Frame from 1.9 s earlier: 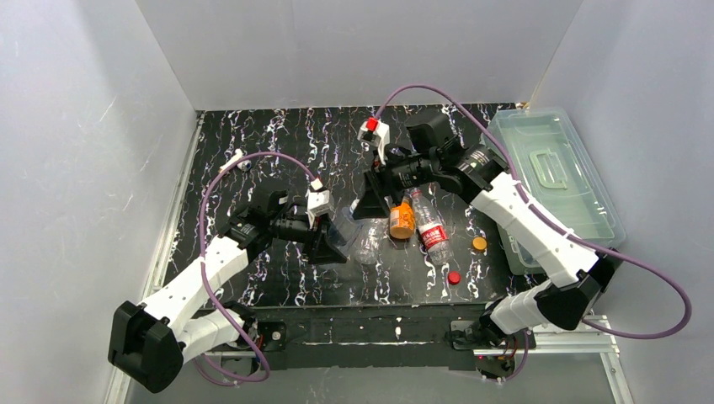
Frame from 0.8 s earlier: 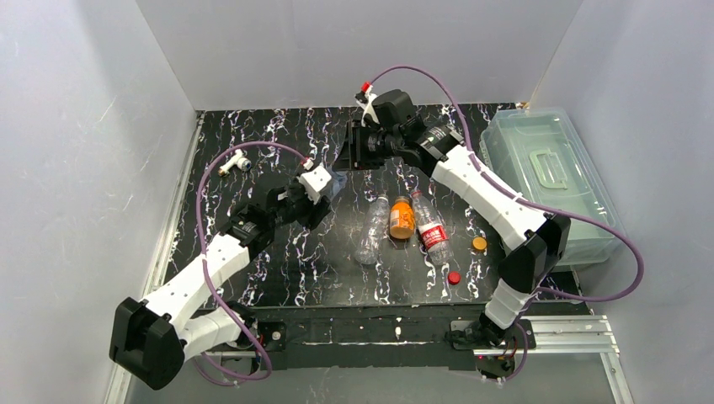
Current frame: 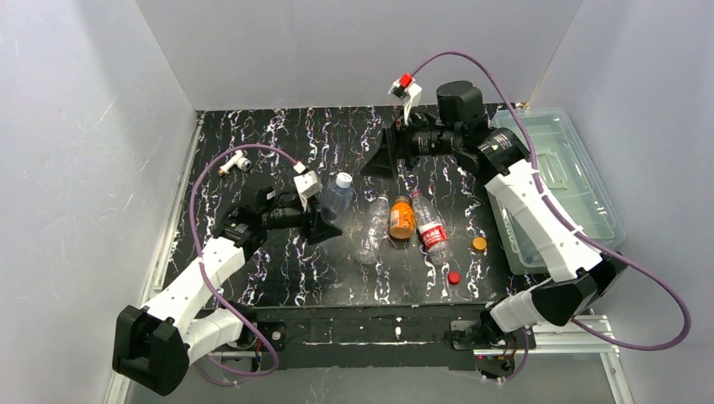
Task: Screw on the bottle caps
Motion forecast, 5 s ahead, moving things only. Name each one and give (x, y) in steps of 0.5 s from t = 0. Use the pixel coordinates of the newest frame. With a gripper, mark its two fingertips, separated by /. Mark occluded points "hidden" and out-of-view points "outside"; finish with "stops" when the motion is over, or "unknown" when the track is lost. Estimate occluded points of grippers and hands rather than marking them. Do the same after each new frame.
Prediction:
bluish bottle with white cap: (335, 201) (336, 208) (336, 208) (330, 191) (327, 185) (330, 187) (331, 191) (347, 161) (370, 140) (386, 142) (386, 142)
robot's left gripper: (339, 218)/(342, 231) (343, 230)/(344, 243) (343, 230)/(344, 243) (339, 218)/(343, 231) (323, 193)/(332, 205) (322, 191)/(331, 203) (325, 196)/(334, 209) (327, 198)/(336, 210) (311, 194)/(335, 214) (300, 206)/(326, 222) (300, 209)/(326, 224)
robot's right gripper: (360, 170)/(376, 156) (345, 197)/(353, 180) (341, 194)/(347, 181) (339, 184)/(345, 177) (332, 164)/(342, 163) (328, 159)/(348, 158) (331, 166)/(347, 165) (333, 171)/(344, 170) (359, 128)/(370, 127) (383, 122)/(394, 119) (384, 123)/(395, 120)

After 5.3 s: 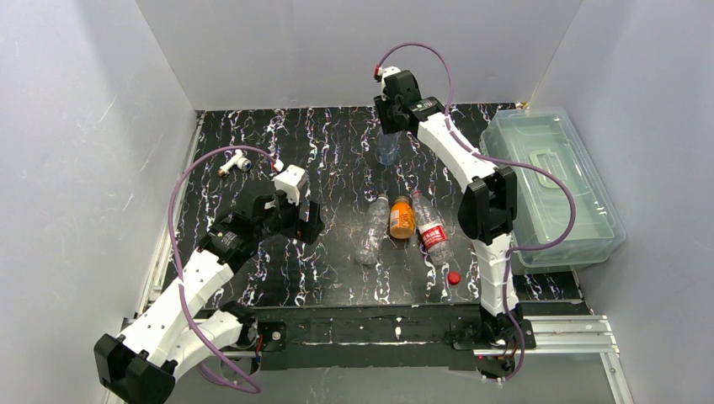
clear unlabelled bottle: (371, 231) (371, 231) (371, 231) (371, 231) (371, 231) (371, 231) (371, 231) (371, 231) (369, 231) (362, 220) (353, 202)
robot's left gripper: (299, 210)/(326, 225) (299, 210)/(326, 225) (299, 210)/(326, 225) (299, 210)/(326, 225) (299, 210)/(326, 225) (299, 210)/(326, 225) (310, 212)/(337, 222) (352, 216)/(375, 225) (361, 226)/(382, 234) (363, 223)/(376, 231) (348, 198)/(362, 207)
robot's right gripper: (385, 126)/(396, 122) (383, 127)/(398, 122) (382, 127)/(398, 121) (381, 125)/(398, 120) (381, 127)/(397, 122) (380, 127)/(396, 122) (378, 123)/(408, 118) (401, 150)/(435, 152) (421, 192)/(454, 197) (426, 239)/(456, 244) (438, 266)/(460, 274)

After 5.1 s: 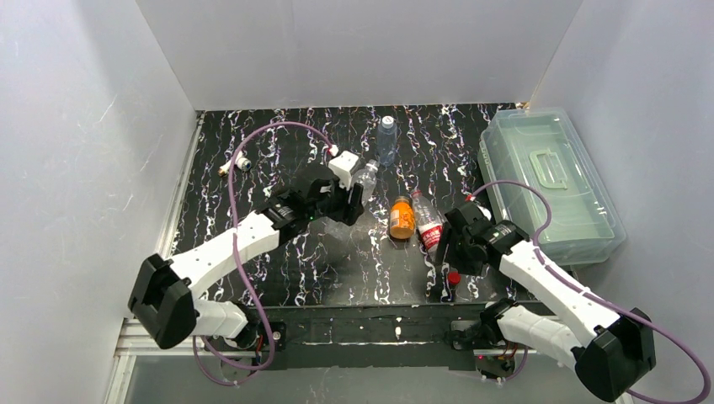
clear unlabelled bottle: (350, 198) (342, 200) (339, 201) (337, 202) (336, 202) (336, 204) (336, 206) (337, 217) (338, 227) (339, 238) (339, 241)
red bottle cap: (454, 277) (454, 277) (451, 277) (436, 274) (420, 267) stops
robot's left gripper: (350, 200)/(364, 209) (340, 198)/(354, 207) (336, 198)/(350, 207) (336, 199)/(350, 209) (335, 199)/(348, 208) (335, 204)/(348, 212) (333, 206)/(347, 214) (331, 212)/(344, 220) (331, 209)/(344, 216) (337, 224)/(352, 229) (338, 233)/(355, 236)
robot's right gripper: (436, 262)/(459, 270) (447, 273)/(466, 283) (448, 274)/(462, 281) (429, 269)/(441, 273) (406, 260)/(430, 266) (450, 243)/(479, 258) (474, 256)/(505, 273) (476, 265)/(500, 280) (476, 263)/(497, 278) (460, 230)/(482, 243) (438, 213)/(465, 225)

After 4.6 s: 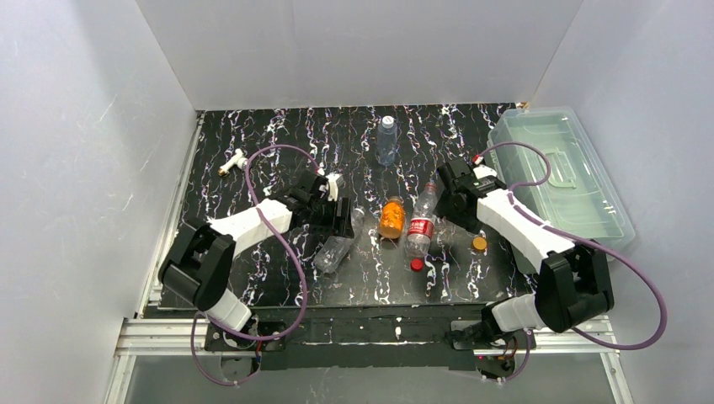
clear bottle with red label: (421, 221) (427, 223) (433, 215) (431, 201) (411, 188) (376, 184) (369, 181) (357, 182) (340, 187) (339, 195) (338, 199)
robot's left gripper: (337, 233)/(354, 236) (334, 231)/(357, 235) (329, 208)/(354, 215) (341, 201)/(363, 207) (365, 179)/(387, 185) (365, 175)/(388, 184) (364, 178)/(382, 185) (355, 184)/(368, 192) (340, 187)/(350, 200) (342, 194)/(349, 211) (341, 198)/(348, 215)
robot's right gripper: (444, 216)/(468, 228) (418, 208)/(446, 218) (417, 200)/(443, 208) (423, 184)/(439, 189) (391, 151)/(407, 160) (366, 154)/(381, 164) (355, 150)/(368, 161) (363, 151)/(390, 166) (414, 221)/(441, 227) (417, 261)/(437, 263) (409, 261)/(428, 263)

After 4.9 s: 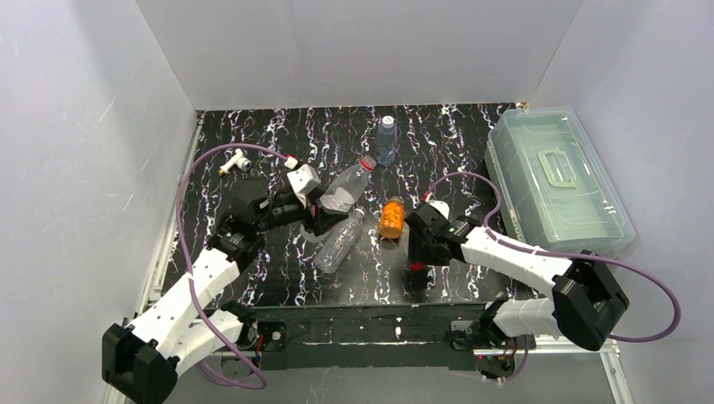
clear bottle with red label: (338, 199) (337, 202) (337, 202) (338, 211) (337, 218) (335, 223) (335, 227) (334, 233) (332, 231) (328, 224) (329, 223)
red bottle cap: (416, 264) (416, 264) (418, 266) (406, 209) (390, 165) (378, 173) (369, 190) (371, 199) stops
robot's left gripper: (341, 197)/(348, 214) (340, 199)/(347, 216) (340, 200)/(347, 216) (344, 208)/(349, 224) (340, 216)/(345, 233) (338, 216)/(342, 233) (339, 219)/(343, 236) (342, 225)/(344, 241) (342, 232)/(343, 247) (337, 223)/(342, 237) (327, 210)/(333, 224)
robot's right gripper: (411, 260)/(431, 262) (410, 264)/(429, 265) (411, 265)/(426, 265) (399, 218)/(411, 218) (384, 162)/(388, 165) (378, 172)/(381, 175) (370, 182)/(372, 184) (371, 191)/(374, 191) (370, 203)/(375, 201) (367, 199)/(374, 204) (360, 190)/(369, 199)

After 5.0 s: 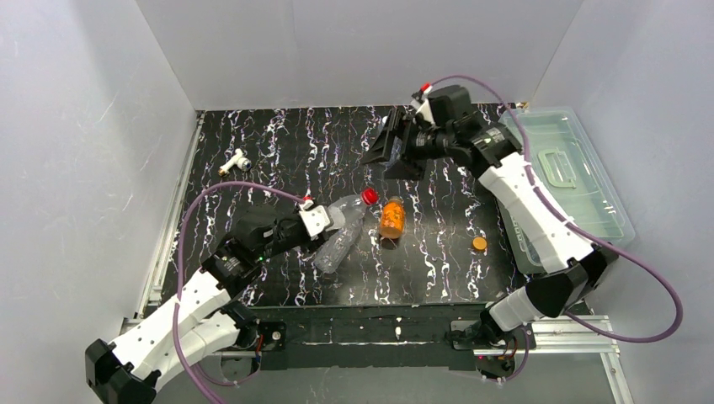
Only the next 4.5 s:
clear bottle with red label: (329, 222) (336, 240) (336, 243) (336, 243) (336, 242) (335, 241) (332, 233) (325, 218) (327, 217) (336, 232)
red bottle cap: (369, 196) (375, 217) (376, 220) (376, 220) (375, 217) (374, 214) (371, 205) (363, 192) (368, 194) (374, 204)
robot's left gripper: (333, 213)/(339, 227) (342, 240)/(343, 255) (346, 246)/(345, 261) (346, 246)/(346, 260) (346, 245)/(346, 259) (347, 245)/(346, 258) (339, 224)/(343, 236) (326, 207)/(332, 220) (336, 214)/(340, 227) (349, 236)/(349, 248)
robot's right gripper: (361, 160)/(384, 174) (380, 204)/(396, 193) (373, 217)/(379, 202) (373, 218)/(377, 205) (373, 219)/(376, 209) (373, 216)/(376, 210) (363, 198)/(372, 199) (354, 184)/(363, 191) (354, 153)/(379, 159) (377, 202)/(391, 190)

